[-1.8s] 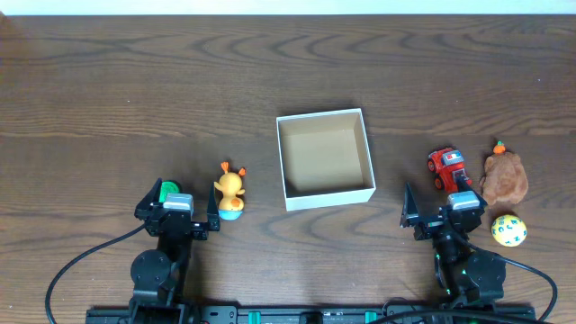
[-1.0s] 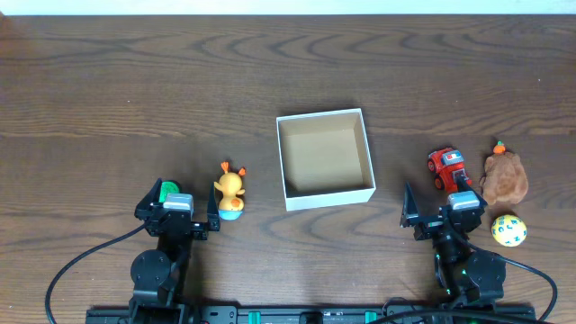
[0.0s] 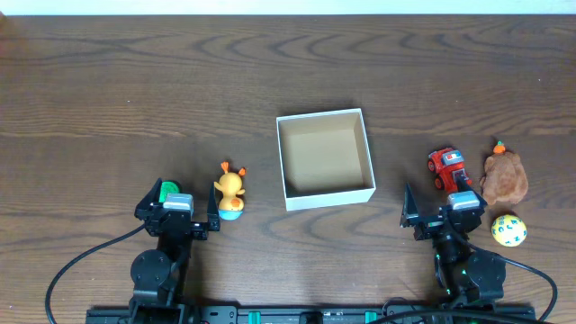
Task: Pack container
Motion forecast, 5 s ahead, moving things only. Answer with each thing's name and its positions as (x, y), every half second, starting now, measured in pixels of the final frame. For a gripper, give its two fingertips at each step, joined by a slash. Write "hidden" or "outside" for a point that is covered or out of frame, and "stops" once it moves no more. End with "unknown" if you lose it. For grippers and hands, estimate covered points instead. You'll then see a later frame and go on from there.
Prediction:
robot's left gripper: (162, 180)/(210, 186) (162, 182)/(210, 186) (148, 191)/(200, 193) (154, 192)/(204, 192) stops
robot's right gripper: (407, 185)/(455, 178) (407, 185)/(451, 181) (410, 175)/(457, 173) (412, 157)/(423, 156) (389, 170)/(389, 170) (365, 168)/(365, 168) (362, 168)/(362, 168) (399, 144)/(441, 141) (446, 152)/(492, 144) (438, 165)/(475, 158) (443, 162)/(467, 158)

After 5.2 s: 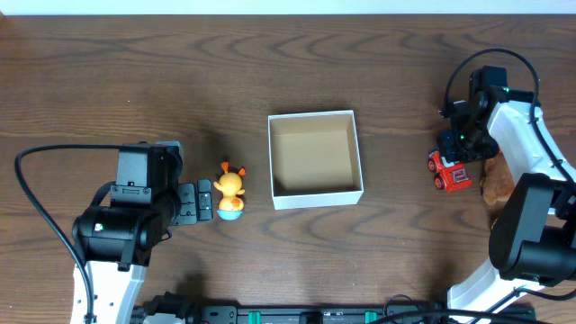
red toy truck: (449, 170) (448, 169) (437, 160) (382, 117) (337, 143) (335, 159) stops
brown plush capybara: (504, 176) (504, 176) (504, 176) hidden (504, 176) (504, 176) (504, 176) (504, 176) (504, 176) (502, 176) (488, 165)
robot's right gripper: (442, 161)/(466, 157) (443, 160)/(460, 157) (442, 159)/(458, 157) (393, 103)/(412, 100) (320, 134)/(337, 133) (331, 148)/(347, 148) (326, 148)/(357, 146) (456, 104)/(507, 116) (505, 163)/(552, 181) (488, 176)/(522, 191) (490, 177)/(500, 182)

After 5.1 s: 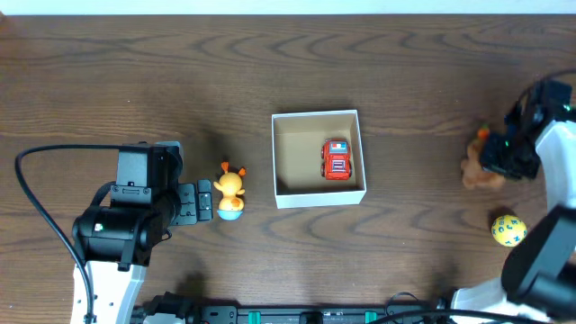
brown plush capybara: (483, 160) (382, 99) (318, 133) (308, 147) stops
yellow ball with blue marks: (508, 230) hidden (508, 230) (508, 230) hidden (508, 230) (508, 230) (505, 221) (499, 205) (493, 189) (364, 144)
robot's right gripper: (485, 168)/(495, 172) (386, 115)/(395, 115) (319, 146)/(326, 147) (309, 156)/(315, 157) (292, 143)/(328, 148) (432, 112)/(475, 142) (503, 181)/(529, 224) (502, 209)/(519, 249) (504, 223)/(511, 238) (488, 182)/(498, 194) (356, 150)/(370, 147)

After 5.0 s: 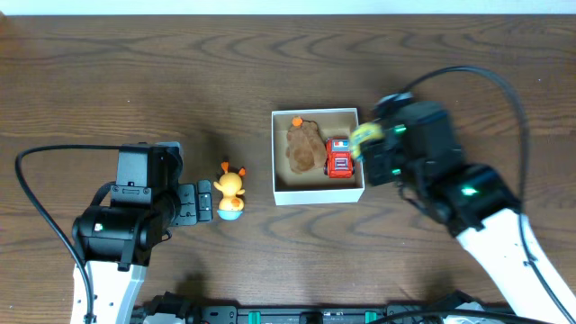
yellow ball with blue marks: (368, 141) hidden hidden hidden (339, 187) (339, 188) (338, 189) (337, 189) (341, 188) (345, 188) (349, 187)
yellow toy duck with blue cap: (229, 192) (229, 192) (229, 192) (229, 192) (229, 192) (229, 192) (229, 193) (235, 172) (259, 173) (288, 183) (313, 193)
robot's left gripper: (156, 195)/(205, 194) (156, 195)/(205, 194) (156, 195)/(205, 194) (156, 195)/(205, 194) (161, 191)/(209, 190) (194, 187)/(236, 188) (215, 205)/(231, 204) (225, 188)/(226, 188) (294, 164)/(294, 164) (297, 178)/(314, 195) (256, 153)/(297, 180)
robot's right gripper: (361, 147)/(376, 144) (330, 178)/(342, 174) (328, 188)/(347, 181) (342, 136)/(383, 129) (439, 141)/(484, 164) (436, 170)/(479, 191) stops

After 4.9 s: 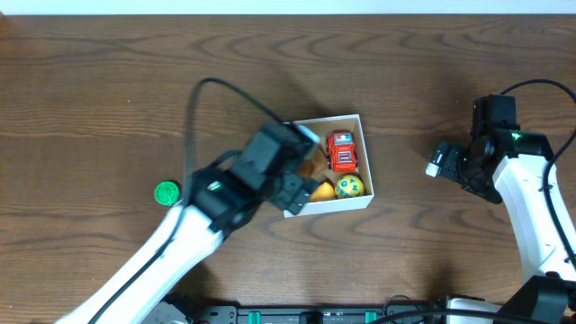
robot's left gripper: (272, 154)/(309, 184) (122, 175)/(174, 161) (129, 187)/(169, 166) (145, 199)/(183, 182) (146, 201)/(184, 183) (147, 202)/(184, 185) (148, 205)/(185, 188) (154, 204)/(179, 193) (158, 204)/(177, 196) (203, 145)/(225, 144) (299, 168)/(319, 178)

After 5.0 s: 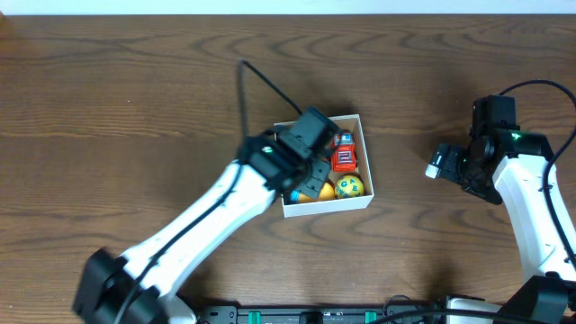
robot's left gripper: (299, 168)/(319, 178) (285, 170)/(324, 191) (214, 126)/(262, 132) (148, 121)/(197, 113) (126, 169)/(178, 157) (123, 207)/(173, 192) stops
robot's right gripper: (435, 171)/(478, 190) (435, 171)/(478, 190) (433, 142)/(478, 157) (431, 105)/(481, 112) (452, 140)/(508, 152) (446, 188)/(498, 201) (442, 189)/(493, 202) (426, 191)/(474, 196) (416, 179)/(465, 174) (410, 184)/(459, 178) (410, 185)/(458, 178)

